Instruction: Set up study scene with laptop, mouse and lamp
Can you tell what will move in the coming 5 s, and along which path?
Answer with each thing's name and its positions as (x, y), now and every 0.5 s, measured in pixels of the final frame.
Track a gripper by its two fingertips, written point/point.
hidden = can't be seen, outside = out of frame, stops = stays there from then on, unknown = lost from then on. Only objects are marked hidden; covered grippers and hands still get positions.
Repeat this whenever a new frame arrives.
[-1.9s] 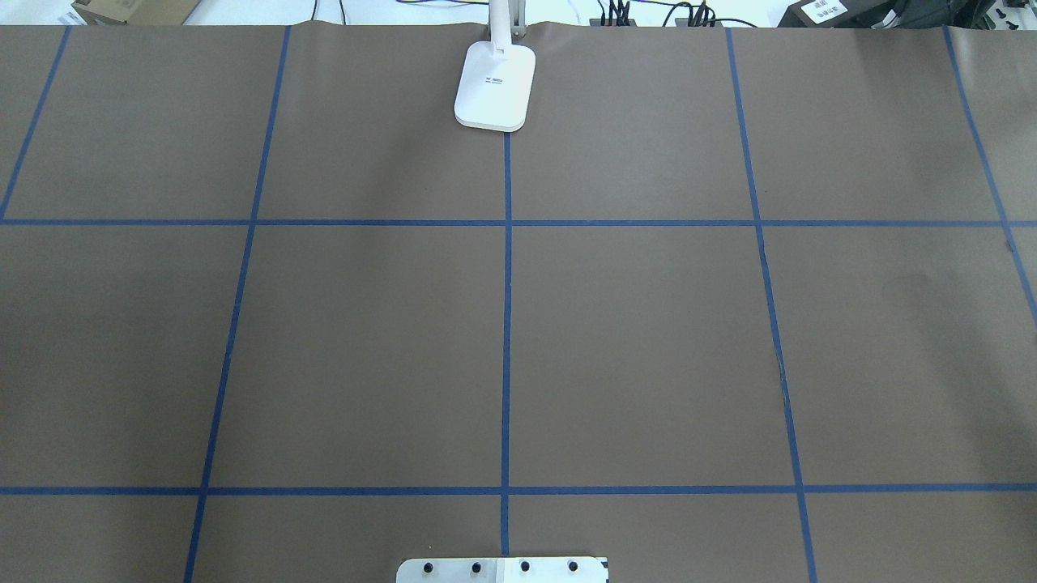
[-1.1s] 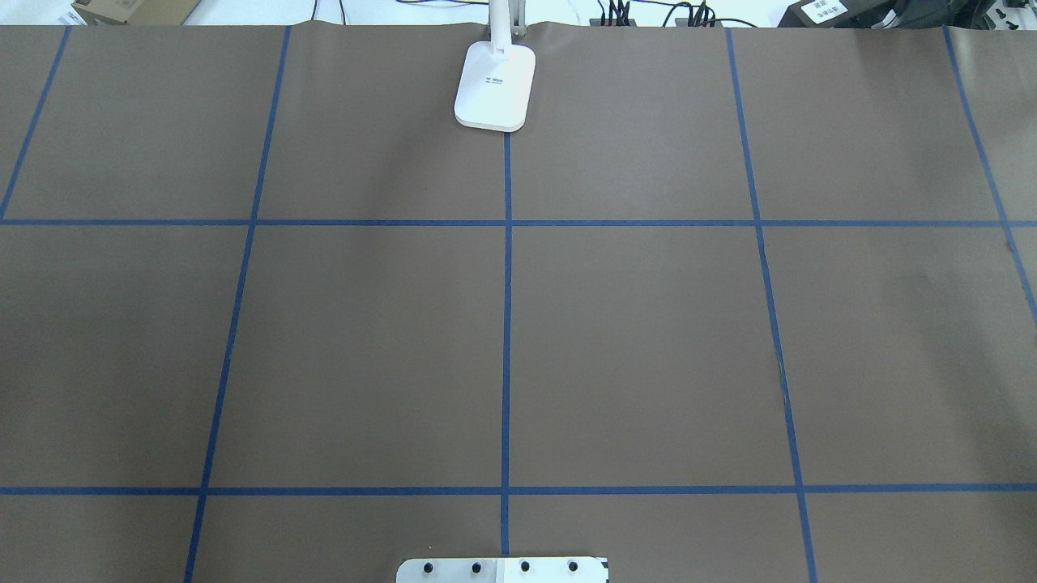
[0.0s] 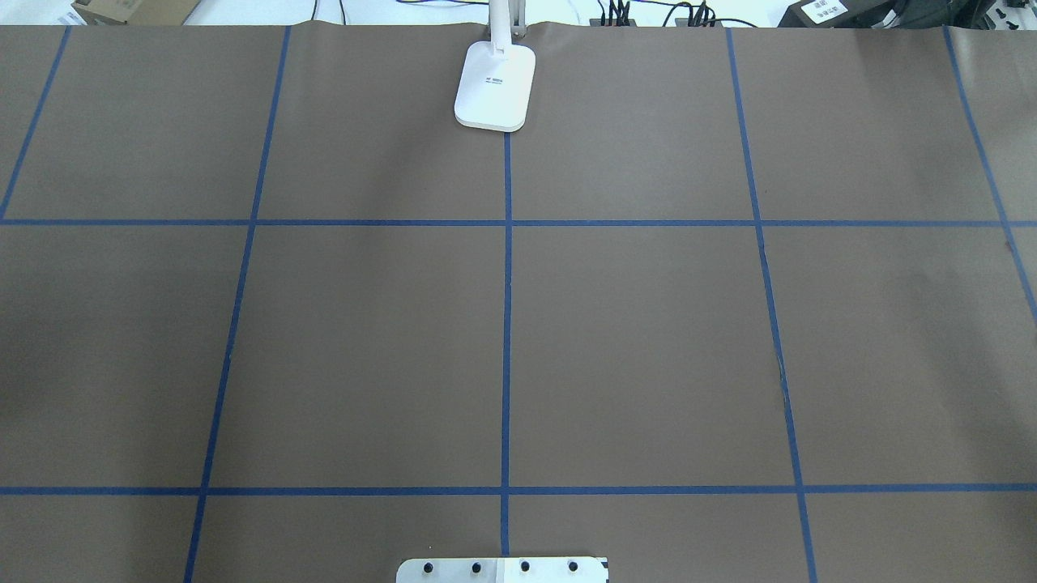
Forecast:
open grey laptop: hidden hidden hidden hidden hidden (151, 223) (218, 248) (285, 273) (320, 276) (338, 268) (357, 260)
robot's left gripper: outside outside outside outside outside (87, 124)/(89, 120) (199, 168)/(200, 165) (262, 183)/(264, 180) (310, 162)/(310, 159) (327, 163)/(328, 160) (346, 151)/(347, 149)

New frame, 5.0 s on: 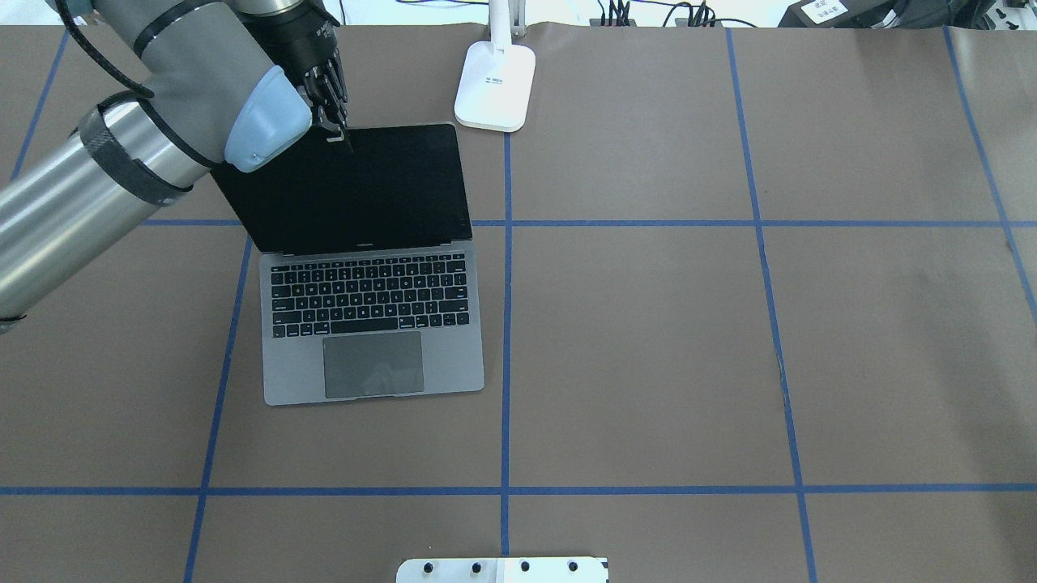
open grey laptop: (358, 259) (365, 255) (372, 251) (378, 247) stops
robot's left gripper: (348, 150)/(348, 148) (361, 144)/(362, 142) (372, 143)/(373, 141) (375, 146)/(377, 137) (361, 157)/(372, 107) (313, 157)/(329, 98) (251, 187)/(285, 117) (181, 197)/(240, 141) (149, 195)/(217, 149) (104, 214)/(184, 188) (93, 220)/(174, 198)

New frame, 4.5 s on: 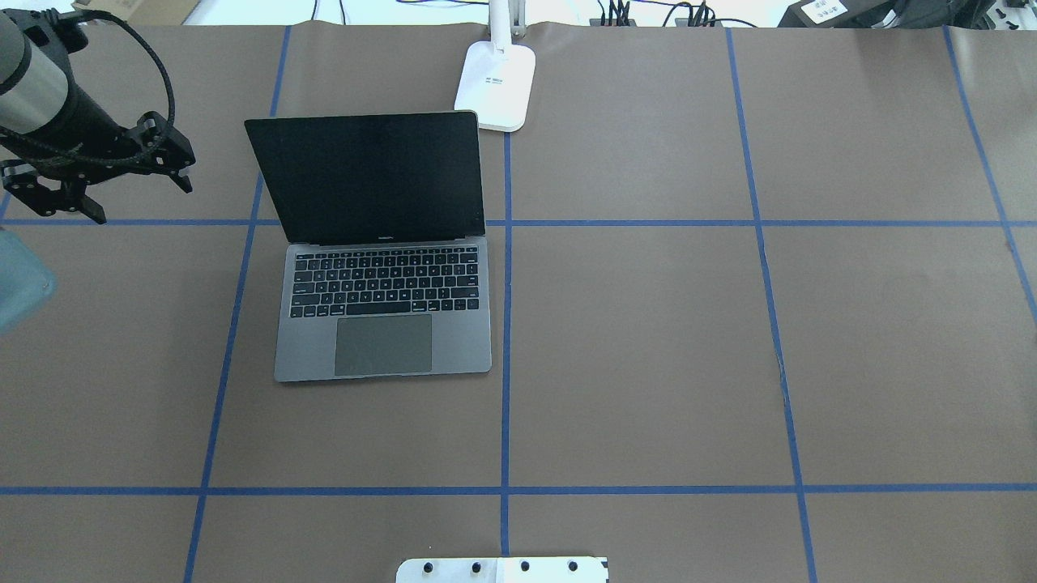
black mouse pad: hidden hidden hidden hidden hidden hidden hidden hidden hidden (1033, 457) (991, 395)
robot's left gripper: (105, 214)/(185, 187) (93, 220)/(174, 198) (92, 219)/(174, 196) (91, 217)/(173, 194) (92, 217)/(174, 193) (92, 217)/(174, 193) (92, 217)/(175, 194) (92, 217)/(175, 194) (92, 217)/(175, 194) (87, 214)/(170, 191) (54, 203)/(138, 178)
robot's right gripper: outside outside outside outside outside outside outside outside outside outside (1009, 341)/(1009, 341)

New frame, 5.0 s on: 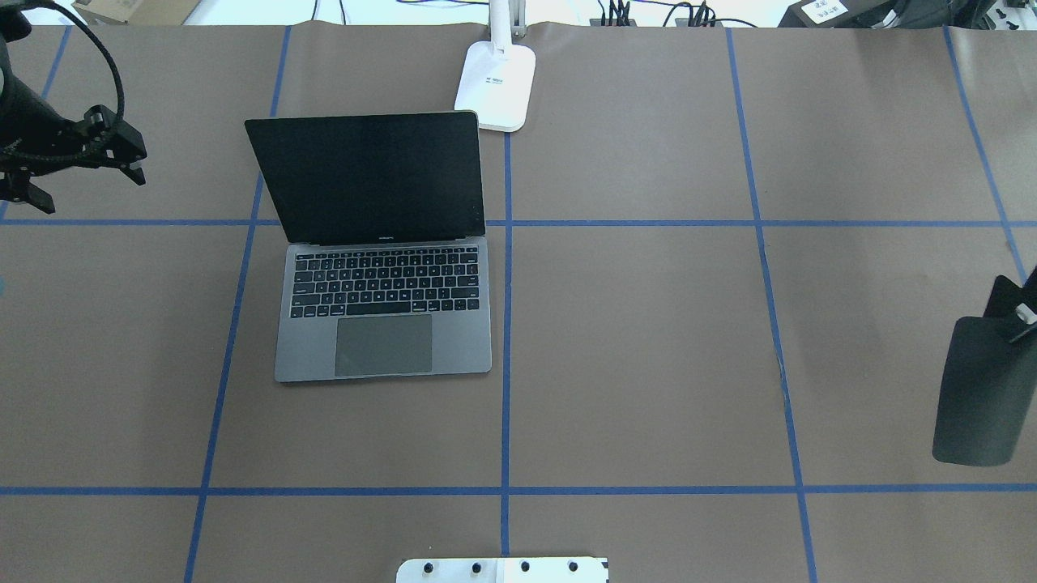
black mouse pad: (988, 390) (874, 374) (760, 358) (669, 340) (632, 321) (605, 313) (595, 312) (589, 315) (583, 318) stops
robot's left gripper: (52, 201)/(136, 176) (18, 178)/(104, 154) outside/(73, 146) outside/(69, 147) outside/(72, 147) stops
robot's right gripper: (998, 337)/(998, 337) (849, 326)/(849, 326) (738, 318)/(738, 318) (657, 297)/(657, 297) (608, 277)/(609, 277) (575, 273)/(575, 273) (556, 268)/(556, 268) (553, 265)/(553, 265) (544, 271)/(544, 271) (542, 277)/(542, 277) (554, 275)/(554, 275)

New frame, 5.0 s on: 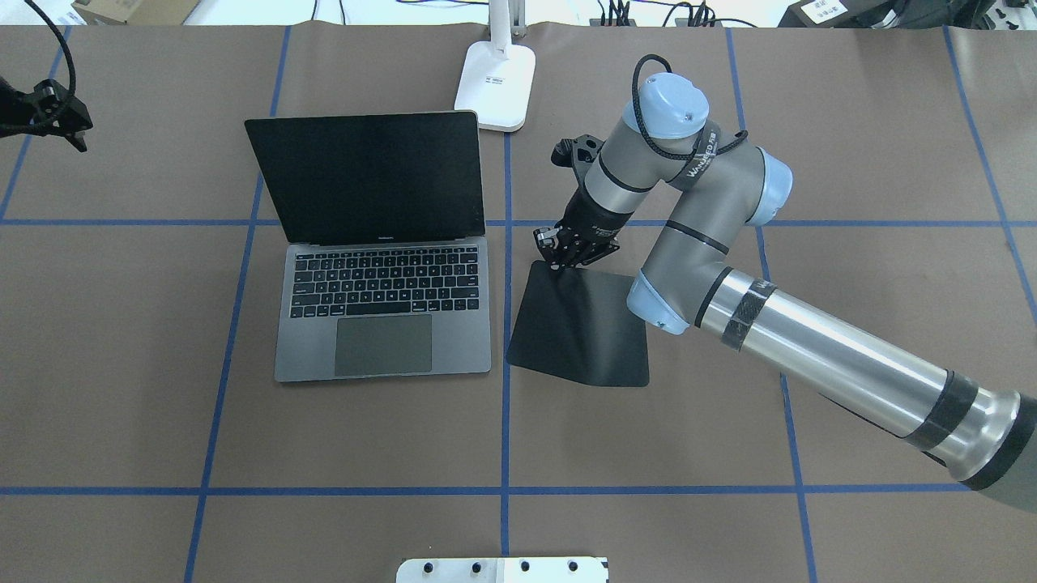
robot's left gripper: outside/(77, 143) outside/(78, 143) outside/(78, 143) outside/(78, 143) outside/(77, 143) outside/(77, 143) outside/(67, 153) outside/(1, 222) outside outside/(8, 409) outside
robot's right gripper: (555, 275)/(555, 275) (558, 273)/(558, 273) (558, 277)/(558, 277) (553, 277)/(553, 276) (536, 275)/(559, 271) (528, 239)/(578, 232) (559, 183)/(611, 182) (640, 163)/(696, 169) (687, 181)/(744, 187) (733, 203)/(790, 205) (764, 213)/(824, 210)

